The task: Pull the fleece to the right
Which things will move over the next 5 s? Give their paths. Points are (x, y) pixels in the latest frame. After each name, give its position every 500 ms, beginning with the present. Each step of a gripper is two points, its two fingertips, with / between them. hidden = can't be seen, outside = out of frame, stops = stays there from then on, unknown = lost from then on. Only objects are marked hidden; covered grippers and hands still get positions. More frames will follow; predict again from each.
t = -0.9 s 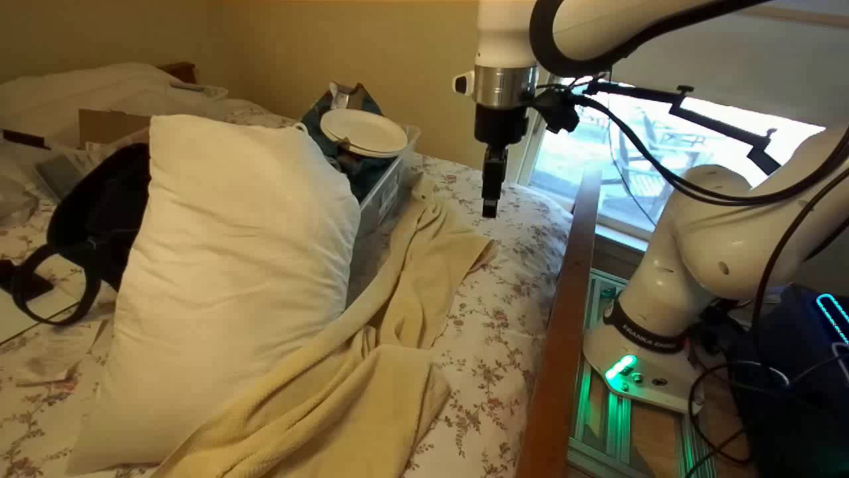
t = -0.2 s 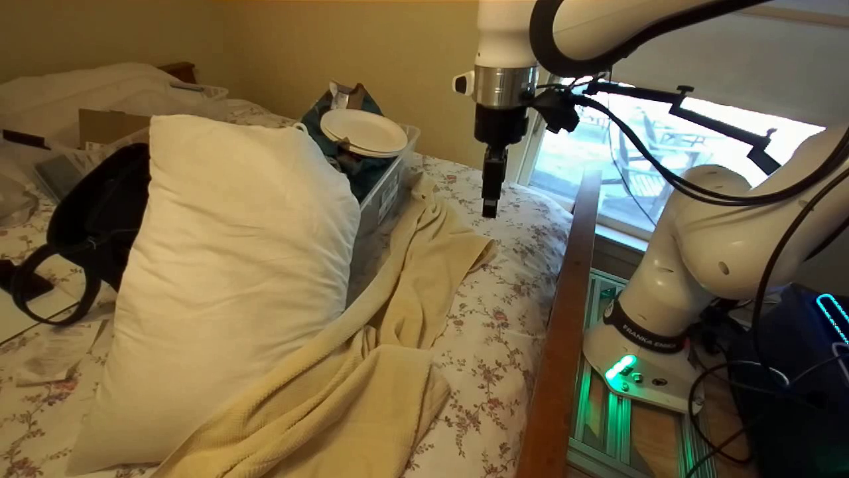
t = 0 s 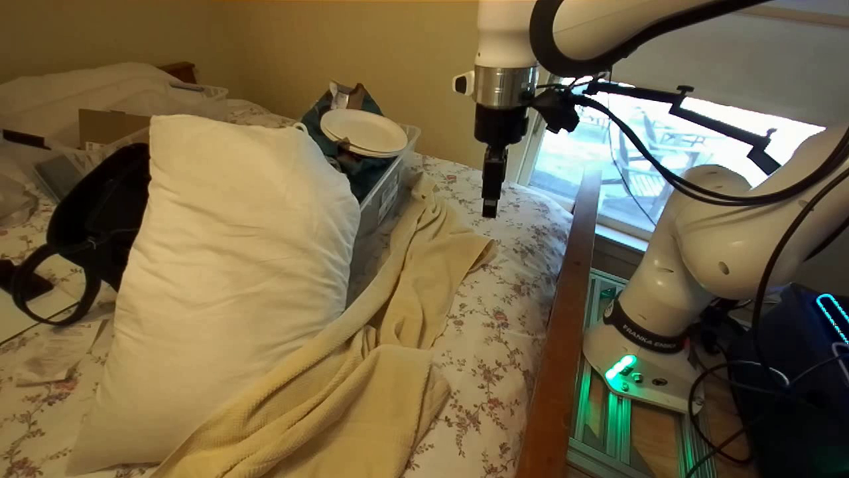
gripper: (493, 191)/(488, 214) (493, 191)/(488, 214) (493, 191)/(488, 214) (483, 189)/(477, 212) (449, 227)/(438, 249) (441, 252)/(427, 270) (443, 254)/(428, 272) (477, 259)/(455, 274) (476, 259)/(454, 274) (478, 255)/(450, 260) (487, 263)/(459, 263)

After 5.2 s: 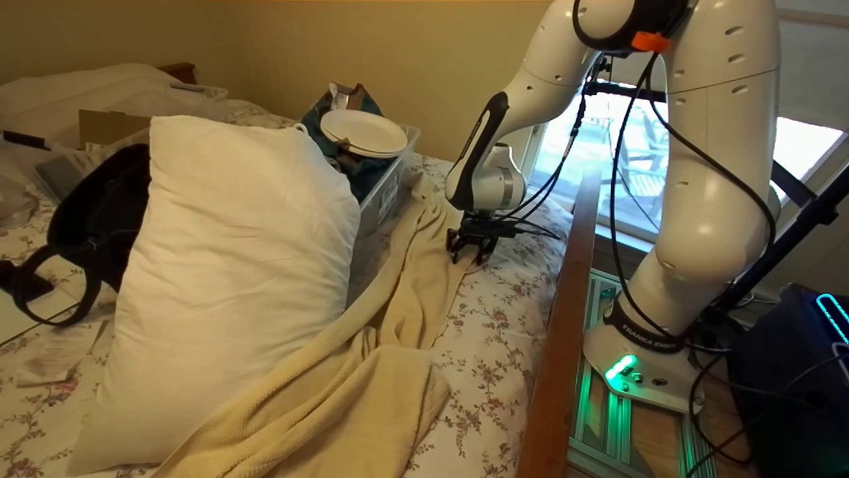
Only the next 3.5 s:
pale yellow fleece: (361, 369) (361, 369) (365, 366) (374, 362) (382, 358) stops
gripper: (477, 263)/(455, 262) (457, 260)/(449, 259) (487, 266)/(485, 266) (538, 253)/(535, 254) (535, 229)/(521, 234) (509, 220)/(483, 230) (476, 227)/(454, 240) (472, 227)/(460, 246)

